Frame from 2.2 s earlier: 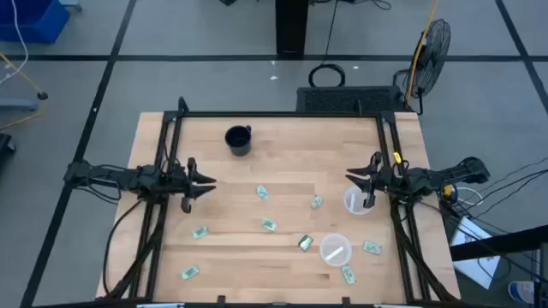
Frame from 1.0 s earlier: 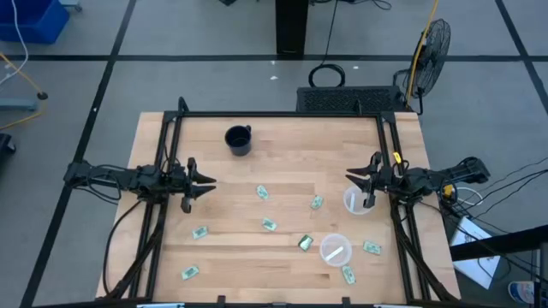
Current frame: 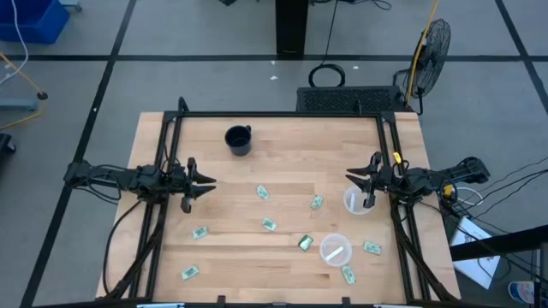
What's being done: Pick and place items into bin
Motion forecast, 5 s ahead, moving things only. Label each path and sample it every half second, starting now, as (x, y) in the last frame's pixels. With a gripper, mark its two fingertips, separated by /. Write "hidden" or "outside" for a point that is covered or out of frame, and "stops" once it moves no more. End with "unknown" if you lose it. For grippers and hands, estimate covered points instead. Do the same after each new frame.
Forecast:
robot's left gripper: (216, 181)/(216, 187) (214, 169)/(214, 175) (210, 165)/(211, 171) (211, 164)/(211, 170) (211, 164)/(212, 169) (211, 163)/(212, 168) (211, 163)/(212, 168) (211, 163)/(212, 168) (212, 164)/(213, 169) (212, 163)/(212, 169) (203, 155)/(204, 161)
robot's right gripper: (345, 177)/(346, 173) (345, 177)/(346, 173) (345, 177)/(346, 173) (351, 171)/(351, 167) (340, 184)/(339, 179) (355, 246)/(356, 243) (371, 246)/(373, 243) (367, 243)/(369, 240) (369, 240)/(369, 240) (365, 246)/(367, 243) (364, 246)/(364, 240)

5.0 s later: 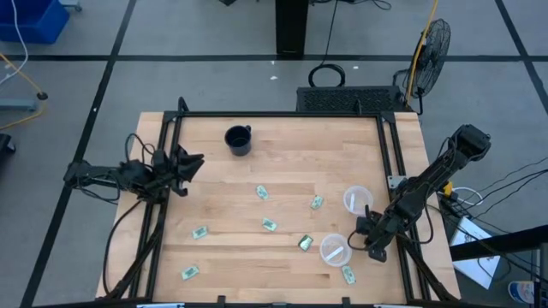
clear plastic tub: (358, 199) (357, 198) (356, 198) (351, 196) (344, 194) stops
clear plastic tub: (336, 250) (336, 250) (336, 250) (328, 256) (315, 266) (310, 270) stops
robot's left gripper: (203, 155)/(204, 161) (203, 155)/(203, 161) (203, 155)/(204, 161) (205, 156)/(205, 162) (203, 154)/(203, 160) (205, 154)/(206, 159) (213, 157)/(215, 161) (235, 184)/(236, 191) (200, 216)/(201, 222) (194, 247)/(196, 253) (190, 265)/(193, 270)
robot's right gripper: (364, 246)/(364, 240) (365, 237)/(364, 231) (362, 226)/(362, 223) (339, 249)/(339, 249) (332, 205)/(332, 205) (333, 192)/(334, 190) (332, 193)/(334, 187) (326, 186)/(327, 179) (326, 187)/(328, 180) (322, 173)/(324, 165) (325, 151)/(329, 144)

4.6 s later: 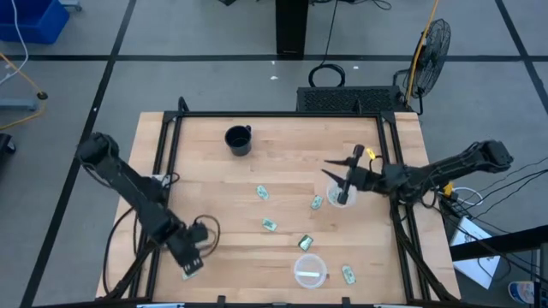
green packet: (190, 272) hidden hidden hidden (281, 234) (304, 255) hidden hidden hidden (312, 260) (312, 260)
robot's left gripper: (193, 256)/(195, 261) (191, 264)/(193, 269) (194, 264)/(194, 264) (239, 234)/(239, 234) (280, 229)/(280, 229) (310, 257)/(310, 257) (315, 263)/(315, 263) (311, 262)/(310, 265) (300, 249)/(298, 256) (230, 215)/(231, 222) (199, 221)/(202, 226)
robot's right gripper: (322, 167)/(325, 160) (325, 151)/(329, 144) (324, 153)/(327, 146) (321, 159)/(323, 152) (319, 183)/(320, 177) (320, 188)/(320, 181) (318, 183)/(319, 177) (319, 184)/(319, 177) stops

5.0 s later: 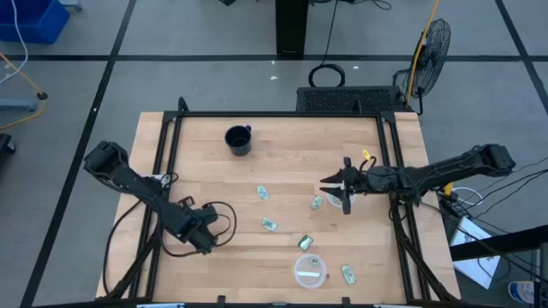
robot's left gripper: (199, 221)/(202, 226) (207, 226)/(209, 232) (205, 225)/(207, 230) (203, 224)/(206, 230) (231, 232)/(231, 233) (304, 267)/(304, 267) (316, 272)/(316, 272) (312, 264)/(311, 268) (316, 261)/(314, 267) (285, 217)/(284, 223) (274, 197)/(273, 203)
robot's right gripper: (320, 187)/(321, 181) (321, 187)/(321, 180) (321, 186)/(321, 179) (321, 183)/(322, 176) (321, 181)/(322, 174) (321, 178)/(322, 171) (321, 178)/(322, 171) (321, 177)/(322, 171) (321, 184)/(321, 177) (332, 222)/(330, 215) (353, 263)/(351, 256)

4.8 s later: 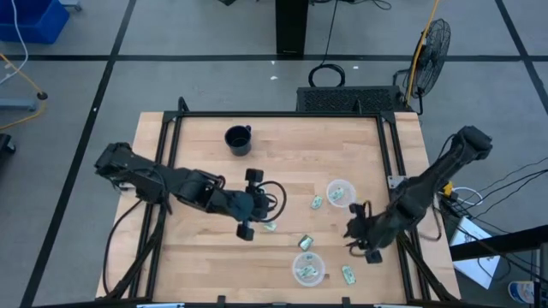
green packet: (348, 275) (348, 275) (348, 275) (348, 274) (349, 272) (349, 259) (347, 231) (340, 199) (337, 195) stops
robot's left gripper: (275, 201)/(274, 207) (275, 188)/(275, 194) (276, 175)/(276, 181) (274, 175)/(274, 181) (274, 175)/(274, 181) (271, 175)/(271, 181) (261, 171)/(261, 177) (257, 171)/(257, 177) (257, 171)/(257, 177) (250, 168)/(250, 173) (251, 185)/(252, 190)
robot's right gripper: (347, 247)/(345, 240) (353, 272)/(352, 265) (347, 269)/(345, 262) (348, 269)/(346, 263) (349, 264)/(349, 263) (350, 259)/(350, 259) (343, 210)/(343, 210) (347, 190)/(347, 190) (347, 189)/(347, 188) (335, 191)/(337, 186) (332, 191)/(333, 186)

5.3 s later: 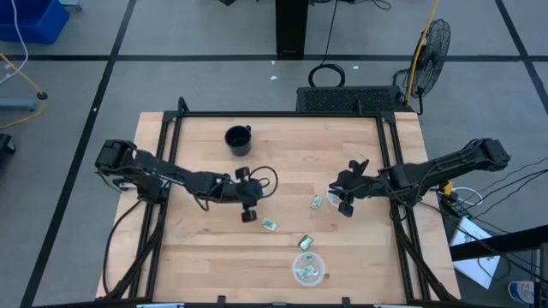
green packet: (262, 192) (262, 191) (263, 191) (269, 197) (282, 215) (307, 266) stops
robot's left gripper: (262, 192)/(263, 197) (262, 194)/(262, 199) (263, 195)/(264, 200) (264, 195)/(264, 196) (282, 219)/(282, 219) (306, 271)/(306, 271) (309, 273)/(308, 274) (306, 270)/(305, 274) (286, 217)/(285, 223) (277, 200)/(276, 206) (275, 199)/(274, 204)
robot's right gripper: (329, 191)/(330, 186) (323, 191)/(324, 186) (322, 191)/(324, 186) (322, 191)/(323, 186) (320, 197)/(321, 190) (319, 195)/(320, 188) (319, 195)/(320, 188) (319, 200)/(320, 194) (316, 206)/(317, 199) (313, 210)/(313, 203) (316, 206)/(315, 204)

